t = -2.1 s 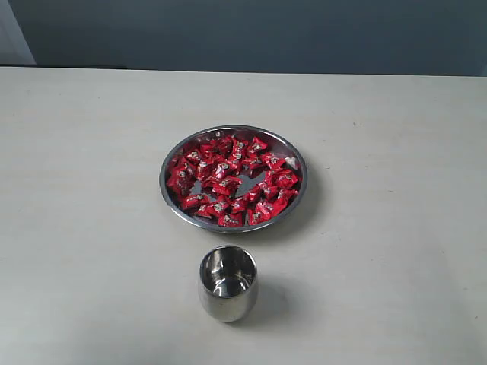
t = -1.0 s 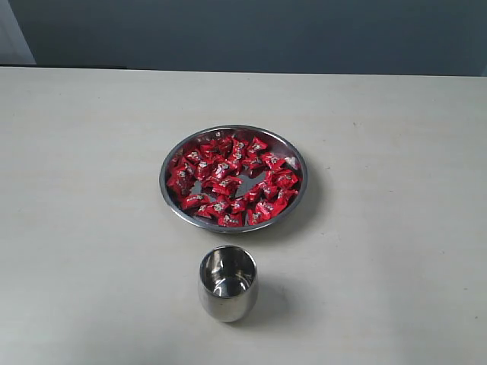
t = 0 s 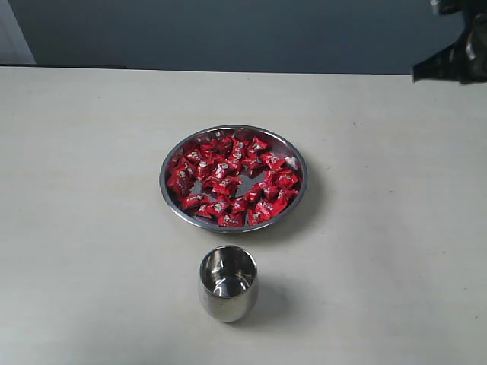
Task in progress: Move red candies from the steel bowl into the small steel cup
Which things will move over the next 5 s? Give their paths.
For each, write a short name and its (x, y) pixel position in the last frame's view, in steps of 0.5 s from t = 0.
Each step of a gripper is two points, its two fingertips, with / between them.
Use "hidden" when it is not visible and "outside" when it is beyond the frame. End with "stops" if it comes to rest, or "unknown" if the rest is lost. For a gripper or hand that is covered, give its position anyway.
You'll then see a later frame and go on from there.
red wrapped candy: (227, 186) (227, 186) (227, 186) (227, 186) (227, 186) hidden hidden (228, 275) (238, 278) stops
robot's right gripper: (460, 72)/(460, 72) (251, 98)/(258, 95) (209, 159)/(233, 150) (214, 183)/(237, 174) (222, 187)/(231, 182) (216, 161)/(227, 157) (217, 236)/(228, 227) (214, 261)/(228, 249) (208, 214)/(230, 198) (211, 189)/(232, 175) (203, 189)/(222, 177)

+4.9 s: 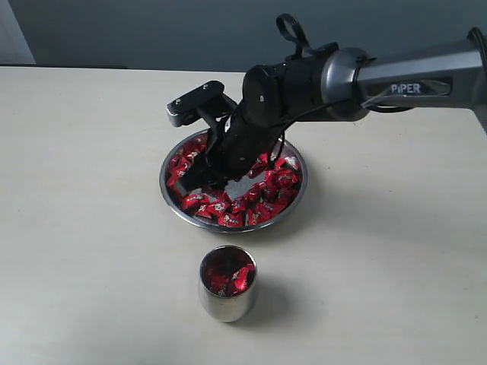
red wrapped candy: (241, 278) (241, 278) (241, 278) (241, 278) (241, 278) (241, 278) (241, 278) (241, 278) (240, 281) (238, 286) (236, 289)
red wrapped candy: (219, 206) (219, 206) (219, 206) hidden hidden hidden hidden (239, 243) (238, 253) (237, 266) (237, 276)
robot's right gripper: (197, 188)/(216, 175) (227, 192)/(247, 181) (218, 192)/(239, 183) (218, 199)/(237, 192) (224, 186)/(224, 186) (221, 161)/(221, 161) (213, 118)/(213, 118) (233, 221)/(233, 221) (221, 260)/(234, 250) (203, 163)/(222, 153) (241, 188)/(256, 180)

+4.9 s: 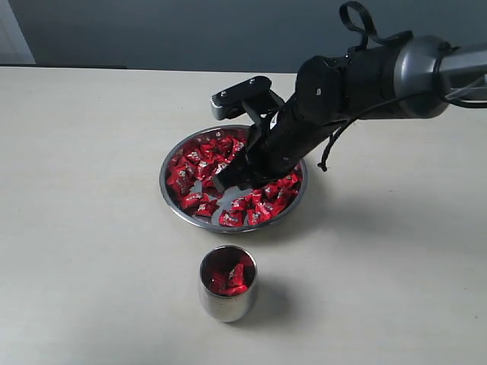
robot's right gripper: (234, 186)/(250, 177) (253, 209)/(268, 199) (254, 209)/(268, 200) (245, 186)/(259, 178) (242, 186)/(263, 174) (244, 197)/(264, 185) (251, 190)/(255, 187) (244, 143)/(245, 142) (242, 155)/(242, 155) (232, 171)/(255, 161) (230, 204)/(252, 193)

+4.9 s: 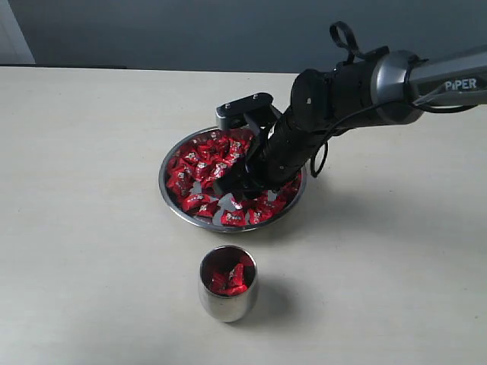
red wrapped candy: (241, 202) (237, 204) hidden hidden hidden (223, 279) stops
robot's right gripper: (232, 198)/(254, 188) (219, 204)/(242, 193) (223, 193)/(234, 188) (208, 189)/(221, 183) (188, 261)/(202, 250) (198, 273)/(219, 251) (207, 160)/(230, 146) (225, 177)/(244, 167) (236, 194)/(249, 187) (220, 165)/(231, 159) (222, 245)/(234, 236)

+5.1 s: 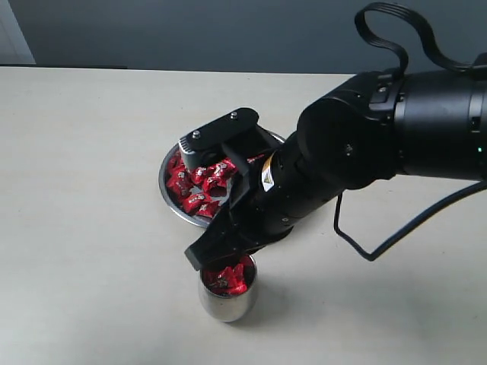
robot's right gripper: (220, 247)/(232, 238) (216, 270)/(234, 254) (227, 187)/(244, 176) (242, 178)/(257, 169) (247, 187)/(259, 177) (250, 189)/(260, 180) (249, 175)/(249, 175) (216, 185)/(216, 185) (211, 263)/(211, 263) (196, 268)/(215, 248) (222, 184)/(240, 174)

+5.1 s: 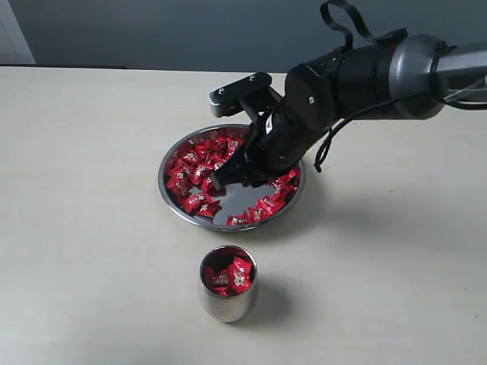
robot's right gripper: (236, 183)/(253, 174) (255, 201)/(271, 193) (254, 212)/(271, 203) (254, 196)/(254, 196) (243, 156)/(244, 156) (220, 213)/(220, 213) (214, 261)/(220, 255) (191, 188)/(211, 175) (259, 175)/(277, 167) (260, 184)/(277, 177) (266, 180)/(268, 179)

